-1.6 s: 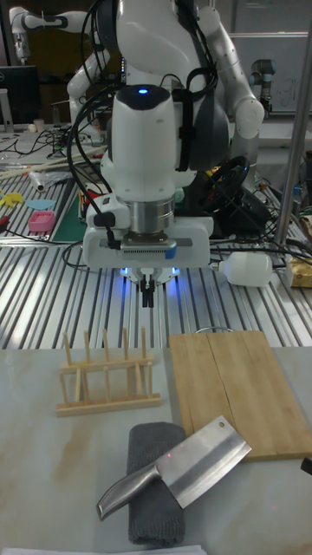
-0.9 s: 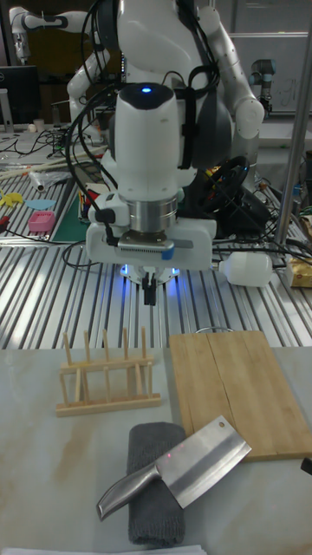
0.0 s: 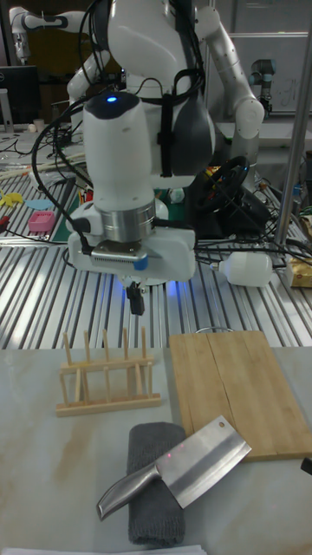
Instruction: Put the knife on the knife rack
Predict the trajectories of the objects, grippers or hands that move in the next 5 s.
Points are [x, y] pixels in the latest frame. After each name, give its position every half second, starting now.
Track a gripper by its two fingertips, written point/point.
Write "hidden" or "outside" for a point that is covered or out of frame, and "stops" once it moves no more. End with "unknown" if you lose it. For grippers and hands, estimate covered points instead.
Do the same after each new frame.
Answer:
white gripper with black fingers: [135, 313]/[141, 314] [135, 316]/[141, 317] [136, 318]/[141, 320] [136, 318]/[142, 320] [136, 319]/[142, 321] [135, 333]/[141, 335] [134, 355]/[140, 357] [134, 378]/[140, 380] [135, 400]/[141, 403] [136, 423]/[142, 427] [134, 432]/[143, 436]

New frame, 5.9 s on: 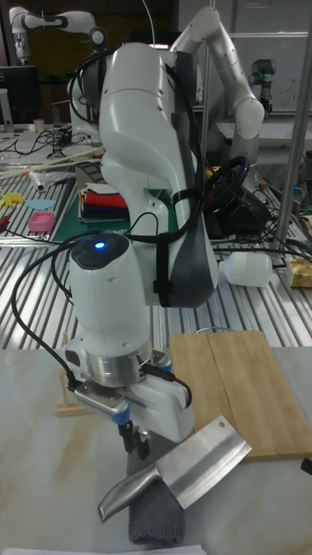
white gripper with black fingers: [130, 451]/[144, 458] [118, 445]/[156, 466] [119, 442]/[158, 467] [119, 440]/[160, 469] [121, 440]/[162, 473] [126, 452]/[168, 486] [129, 459]/[168, 491] [131, 462]/[165, 490] [133, 466]/[162, 490] [135, 469]/[159, 489] [137, 472]/[156, 488]

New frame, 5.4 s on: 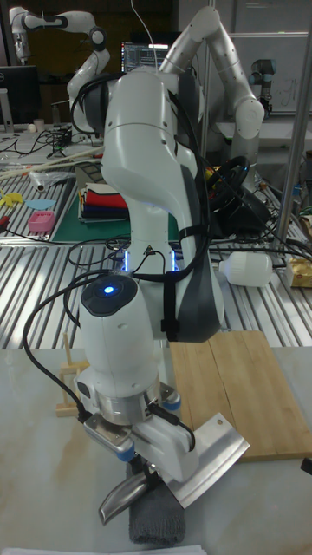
steel cleaver knife: [179, 468] [170, 458] [160, 449] [153, 440] [151, 435] [149, 431] [148, 430] [147, 431] [146, 432] [146, 416] [144, 395]
white gripper with black fingers: [139, 475]/[154, 488] [133, 463]/[147, 476] [126, 452]/[140, 464] [121, 441]/[134, 453] [120, 436]/[133, 448] [119, 430]/[132, 442] [118, 430]/[131, 442] [118, 430]/[130, 443] [117, 431]/[130, 443] [115, 413]/[129, 426] [112, 390]/[127, 402]

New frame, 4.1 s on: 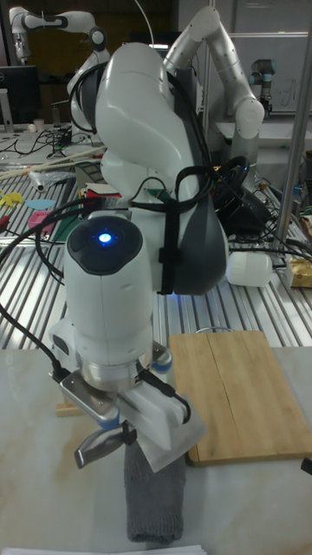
steel cleaver knife: [146, 432] [146, 412] [142, 390] [133, 364] [123, 338] [114, 321] [106, 317] [100, 314] [100, 321] [99, 328] [100, 336]
white gripper with black fingers: [117, 431]/[130, 443] [115, 409]/[129, 421] [110, 385]/[126, 397] [102, 359]/[118, 371] [94, 333]/[110, 344] [87, 315]/[102, 326] [81, 311]/[96, 322] [76, 308]/[92, 318] [76, 315]/[92, 326] [76, 323]/[92, 334] [77, 330]/[93, 342]

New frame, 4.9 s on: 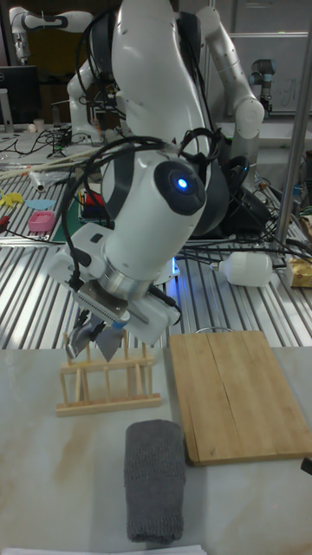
steel cleaver knife: [99, 334] [102, 343] [105, 352] [106, 361] [106, 368] [107, 376] [107, 383] [107, 391] [107, 396] stops
wooden peg rack: [108, 378] [110, 377] [113, 375] [115, 374] [115, 374] stops
white gripper with black fingers: [77, 329]/[92, 340] [80, 337]/[96, 349] [84, 346]/[100, 358] [86, 352]/[103, 365] [84, 353]/[106, 371] [82, 354]/[110, 376] [80, 356]/[113, 381] [78, 357]/[116, 386] [78, 355]/[119, 386] [81, 343]/[125, 370] [85, 330]/[131, 354]

